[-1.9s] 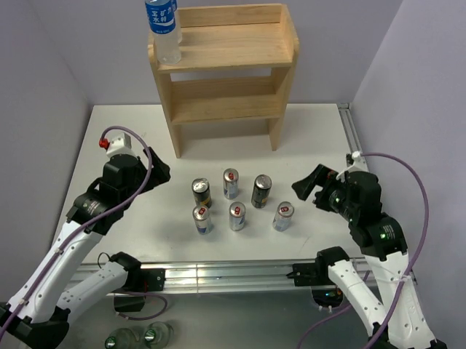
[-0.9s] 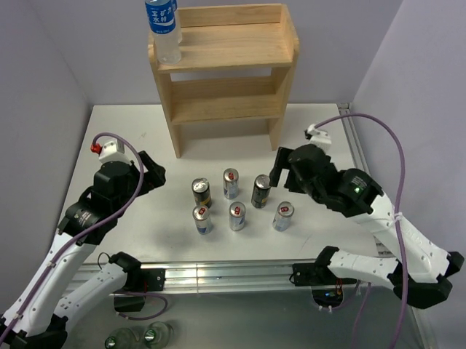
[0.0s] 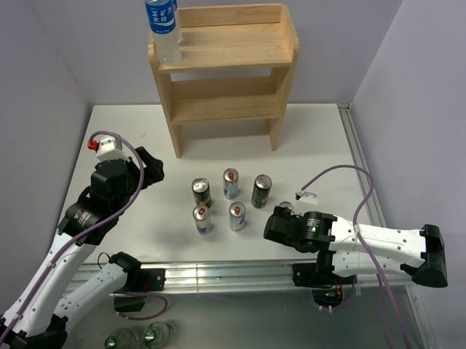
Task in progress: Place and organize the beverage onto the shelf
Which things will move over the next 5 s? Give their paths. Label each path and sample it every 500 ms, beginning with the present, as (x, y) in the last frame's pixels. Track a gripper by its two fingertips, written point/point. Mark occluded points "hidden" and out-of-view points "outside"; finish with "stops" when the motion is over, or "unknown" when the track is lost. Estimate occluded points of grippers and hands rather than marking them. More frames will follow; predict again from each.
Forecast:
silver and blue Red Bull can: (283, 216) (283, 216) (283, 214) hidden hidden hidden (288, 185) (278, 130) (265, 53) (268, 34) (288, 27)
robot's left gripper: (135, 171)/(160, 162) (132, 172)/(158, 163) (130, 173)/(156, 165) (132, 177)/(158, 170) (132, 180)/(158, 173) (132, 180)/(158, 173) (137, 176)/(162, 168) (139, 158)/(164, 149) (142, 145)/(167, 139) (137, 152)/(162, 147) (137, 157)/(161, 150)
robot's right gripper: (274, 232)/(300, 238) (266, 227)/(291, 234) (272, 218)/(295, 228) (272, 210)/(294, 222) (278, 207)/(299, 216) (280, 205)/(293, 212) (275, 186)/(290, 195) (257, 137)/(276, 138) (243, 46)/(264, 46) (249, 39)/(269, 37) (278, 27)/(298, 27)

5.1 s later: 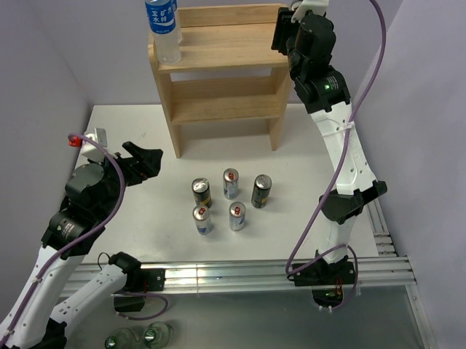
silver and blue Red Bull can: (293, 26) (280, 32) (279, 32) (276, 28) stops
robot's left gripper: (137, 158)/(160, 150) (134, 163)/(158, 154) (134, 163)/(157, 154) (134, 163)/(157, 154) (135, 163)/(159, 154) (138, 162)/(162, 154) (143, 161)/(167, 154) (146, 162)/(171, 157) (146, 164)/(171, 158) (145, 166)/(170, 161) (144, 170)/(169, 164)
robot's right gripper: (279, 26)/(299, 27) (267, 34)/(286, 34) (262, 31)/(288, 33) (260, 31)/(288, 33) (260, 37)/(287, 38) (267, 71)/(296, 71) (262, 150)/(289, 151) (257, 190)/(280, 193) (251, 193)/(274, 196) (248, 189)/(271, 192) (252, 184)/(268, 186)

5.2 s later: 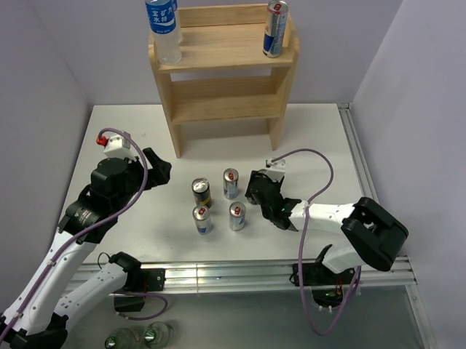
black and yellow can: (259, 188) (260, 151) (261, 113) hidden hidden hidden hidden hidden (260, 90) stops
robot's left gripper: (143, 170)/(169, 164) (142, 166)/(167, 160) (136, 165)/(161, 159) (127, 177)/(153, 170) (127, 179)/(153, 172) (127, 180)/(153, 173) (126, 180)/(152, 173) (126, 181)/(152, 174) (128, 178)/(154, 171) (133, 171)/(158, 164) (140, 168)/(165, 162)
robot's right gripper: (250, 182)/(266, 184) (249, 147)/(266, 148) (250, 99)/(268, 101) (252, 91)/(269, 93) (252, 89)/(269, 92) (251, 87)/(268, 91) (248, 86)/(271, 91) (248, 86)/(271, 91) (248, 98)/(272, 101) (244, 118)/(272, 119) (242, 211)/(265, 206)

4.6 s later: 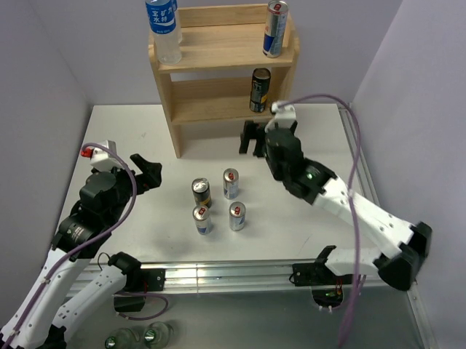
silver and blue Red Bull can: (237, 216) (237, 216) (237, 216) (237, 216) (238, 213) (238, 206) (246, 128) (249, 65) (255, 48) (259, 43) (260, 37)
robot's left gripper: (134, 171)/(159, 164) (142, 167)/(167, 161) (143, 168)/(168, 162) (144, 171)/(170, 165) (142, 174)/(168, 170) (141, 175)/(167, 171) (139, 172)/(165, 168) (131, 171)/(156, 165) (123, 185)/(147, 177) (122, 189)/(146, 179) (122, 189)/(145, 179)
robot's right gripper: (242, 134)/(270, 133) (240, 219)/(263, 213) (231, 231)/(253, 225) (223, 221)/(246, 216) (228, 216)/(245, 214) (227, 210)/(242, 209) (230, 141)/(249, 141) (233, 53)/(254, 54) (249, 49)/(269, 50) (250, 47)/(270, 49) (250, 45)/(269, 48)

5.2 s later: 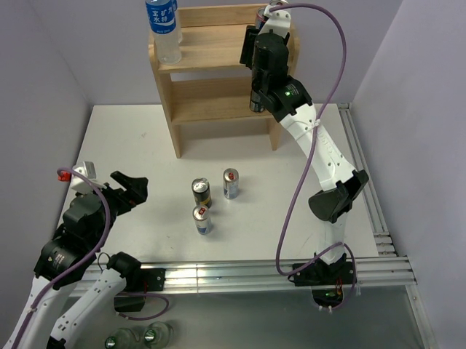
silver and blue Red Bull can: (261, 35) (258, 32) (256, 30) (254, 29) stops
robot's left gripper: (122, 189)/(145, 178) (123, 188)/(147, 178) (123, 187)/(148, 177) (124, 184)/(148, 174) (122, 184)/(147, 174) (123, 184)/(148, 174) (124, 181)/(149, 171) (131, 176)/(156, 168) (136, 174)/(161, 167) (135, 174)/(161, 168) (132, 176)/(159, 171)
robot's right gripper: (250, 44)/(268, 47) (246, 42)/(265, 46) (243, 40)/(261, 44) (242, 40)/(261, 45) (237, 46)/(258, 50) (235, 51)/(263, 56) (240, 64)/(268, 71) (245, 143)/(273, 142) (241, 194)/(266, 191) (222, 196)/(245, 192) (221, 190)/(244, 188)

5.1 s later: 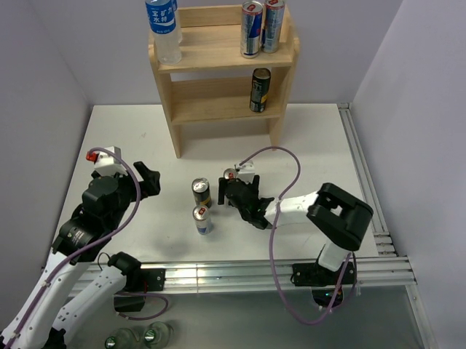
silver and blue Red Bull can: (231, 183) (232, 180) (241, 114) (231, 52) (226, 47) (233, 42) (230, 44) (229, 42) (221, 38) stops
robot's left gripper: (131, 177)/(158, 173) (129, 180)/(156, 175) (127, 178)/(154, 172) (125, 180)/(150, 173) (122, 185)/(146, 178) (125, 184)/(149, 177) (127, 182)/(152, 175) (128, 183)/(153, 176) (129, 184)/(154, 177) (131, 183)/(156, 176) (133, 183)/(158, 176)
robot's right gripper: (221, 190)/(243, 188) (225, 189)/(238, 188) (229, 117)/(247, 118) (216, 53)/(237, 53) (219, 54)/(238, 53) (225, 49)/(244, 49) (221, 53)/(239, 53) (220, 52)/(238, 52) (214, 52)/(238, 53) (217, 49)/(238, 50) (216, 46)/(239, 48)

